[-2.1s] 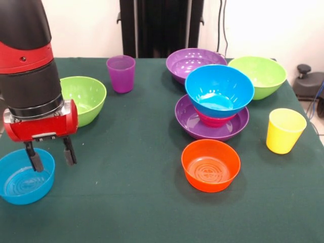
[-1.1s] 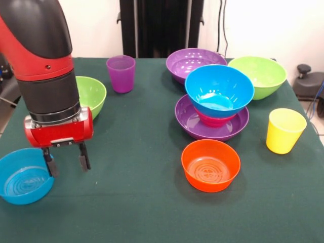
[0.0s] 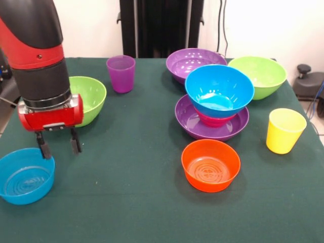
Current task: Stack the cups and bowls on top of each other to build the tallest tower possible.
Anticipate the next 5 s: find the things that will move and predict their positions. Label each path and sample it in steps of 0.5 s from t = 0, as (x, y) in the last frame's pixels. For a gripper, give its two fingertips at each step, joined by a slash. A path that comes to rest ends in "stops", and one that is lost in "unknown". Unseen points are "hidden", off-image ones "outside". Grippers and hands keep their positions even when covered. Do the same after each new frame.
translucent blue bowl: (24, 177) (24, 177) (24, 177) (31, 172) (23, 178) (22, 181) (40, 151) (72, 108) (97, 76) (130, 71) (157, 72)
gripper: (77, 153)/(56, 157) (67, 150)/(45, 153) (69, 164)/(48, 167) (72, 181)/(52, 184) (61, 187)/(53, 188) (54, 189)/(52, 189) (74, 154)/(74, 154) (112, 107)/(112, 107) (135, 77)/(135, 77) (160, 75)/(160, 75) (186, 80)/(186, 80)

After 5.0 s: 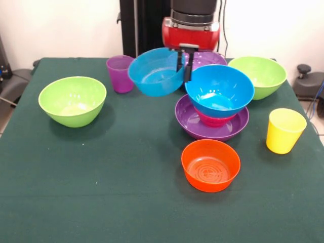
translucent blue bowl: (157, 72) (176, 58) (188, 44) (195, 49) (194, 59) (199, 66) (214, 58) (222, 63) (221, 76) (218, 87) (215, 85)
gripper: (183, 80)/(183, 80) (203, 67)/(203, 67) (213, 54)/(213, 54) (221, 58)/(221, 58) (218, 69)/(218, 69) (223, 79)/(223, 79) (239, 72)/(239, 72) (252, 74)/(252, 74) (248, 87)/(248, 87) (245, 101)/(245, 101) (240, 99)/(240, 99)

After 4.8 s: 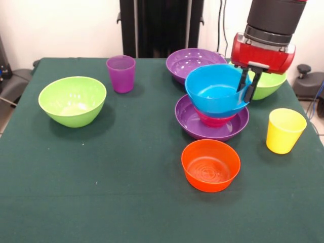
translucent blue bowl: (218, 89) (213, 80) (217, 73) (222, 69) (222, 73) (217, 79) (214, 82) (213, 82) (215, 87) (217, 93) (218, 93)
gripper: (245, 102)/(245, 102) (237, 96)/(237, 96) (237, 85)/(237, 85) (246, 81)/(246, 81) (248, 84)/(248, 84) (241, 90)/(241, 90) (238, 95)/(238, 95) (235, 94)/(235, 94) (239, 92)/(237, 92) (255, 93)/(237, 88) (256, 93)/(237, 87)

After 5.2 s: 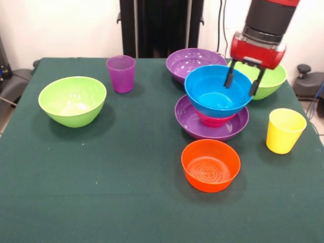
gripper: (248, 95)/(230, 89) (206, 106)/(188, 98) (188, 83)/(169, 77) (186, 19)/(166, 14) (179, 8)/(158, 4) (200, 13)/(178, 9) (221, 18)/(200, 14) (237, 26)/(217, 23) (230, 33)/(211, 30) (210, 42)/(192, 39) (182, 44)/(166, 40)

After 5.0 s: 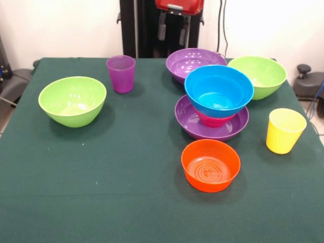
gripper: (187, 44)/(171, 40) (175, 44)/(159, 40) (178, 52)/(163, 49) (179, 58)/(164, 55) (177, 54)/(162, 52) (172, 54)/(158, 52) (175, 53)/(161, 51) (178, 52)/(164, 50) (178, 52)/(165, 50) (181, 55)/(168, 53) (182, 57)/(169, 56)

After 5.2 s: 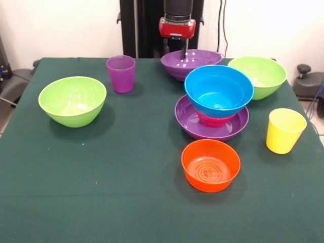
translucent blue bowl: (218, 93) (218, 93) (218, 93) (218, 93) (220, 94) (223, 98) (221, 105) (214, 107) (212, 106) (215, 107) (217, 107)
glossy blue bowl: (219, 91) (219, 91) (219, 91) (219, 91) (222, 92) (225, 97) (223, 104) (215, 105) (212, 104) (215, 105) (218, 105)
shallow purple bowl: (192, 65) (193, 58) (199, 57) (197, 66) (198, 61) (204, 51) (206, 46) (205, 48) (203, 39) (202, 34) (197, 41)
gripper: (183, 58)/(170, 57) (179, 60)/(171, 59) (176, 60)/(173, 60) (173, 56)/(173, 56) (176, 45)/(176, 45) (181, 32)/(181, 32) (180, 24)/(180, 24) (180, 29)/(180, 29) (178, 15)/(178, 15) (177, 9)/(177, 9) (173, 22)/(173, 22)

